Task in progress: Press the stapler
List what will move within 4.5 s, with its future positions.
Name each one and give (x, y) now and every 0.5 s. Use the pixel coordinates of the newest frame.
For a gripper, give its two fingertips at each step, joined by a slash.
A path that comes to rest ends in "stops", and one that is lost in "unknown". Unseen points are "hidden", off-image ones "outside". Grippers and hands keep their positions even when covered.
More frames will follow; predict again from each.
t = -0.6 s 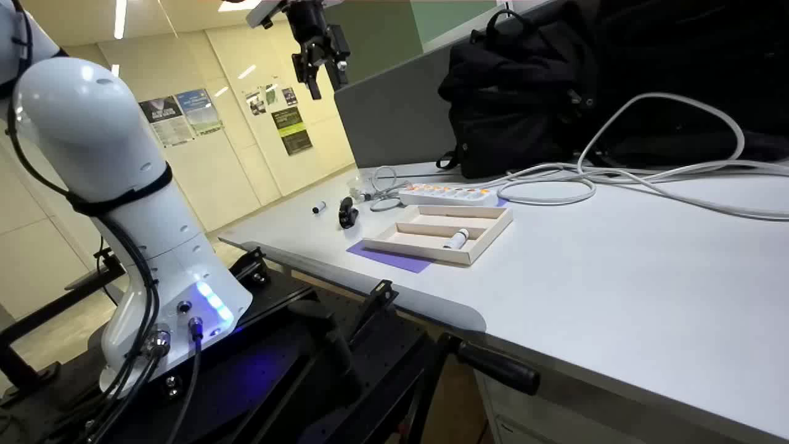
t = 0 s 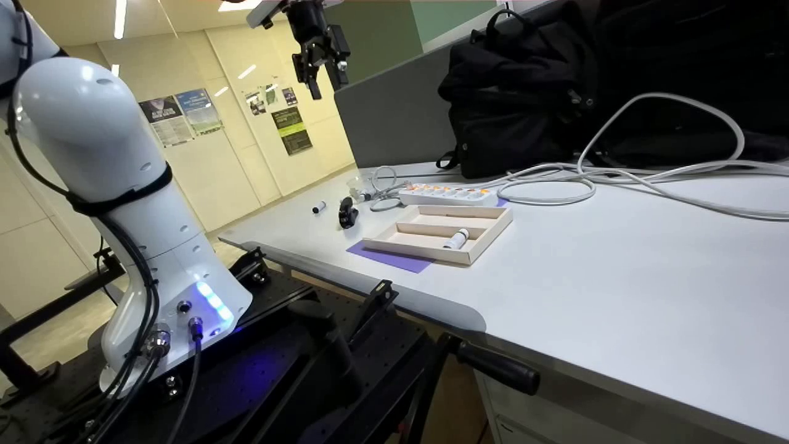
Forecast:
black robot gripper: (317, 99)/(338, 89) (319, 124)/(338, 117) (322, 149)/(339, 144) (333, 174)/(343, 171) (345, 195)/(348, 194) (343, 200)/(346, 199) (343, 203)/(345, 202) (343, 206)/(345, 205) (343, 207)/(346, 206) (342, 184)/(346, 184)

